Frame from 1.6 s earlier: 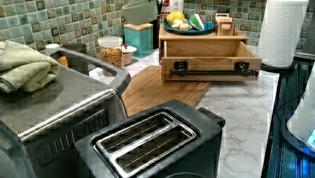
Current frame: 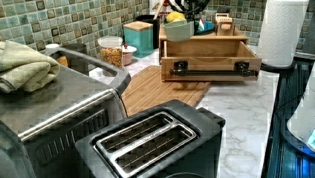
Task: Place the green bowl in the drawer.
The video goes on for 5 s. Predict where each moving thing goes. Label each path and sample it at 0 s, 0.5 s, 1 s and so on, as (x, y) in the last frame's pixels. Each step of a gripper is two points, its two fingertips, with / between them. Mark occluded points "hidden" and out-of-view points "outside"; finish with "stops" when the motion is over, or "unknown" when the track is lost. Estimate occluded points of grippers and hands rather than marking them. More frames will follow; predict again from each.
green bowl: (179, 30) (185, 30) (190, 33) (196, 41) (202, 48) (204, 53) (205, 59) stops
black robot gripper: (191, 29)/(195, 30) (196, 30)/(200, 30) (202, 34)/(205, 34) (208, 42)/(211, 43) (214, 51)/(217, 52) (216, 55)/(219, 56) (217, 60)/(220, 60) (210, 59)/(227, 58) (207, 59)/(229, 57) (207, 59)/(230, 58) (208, 60)/(231, 59)

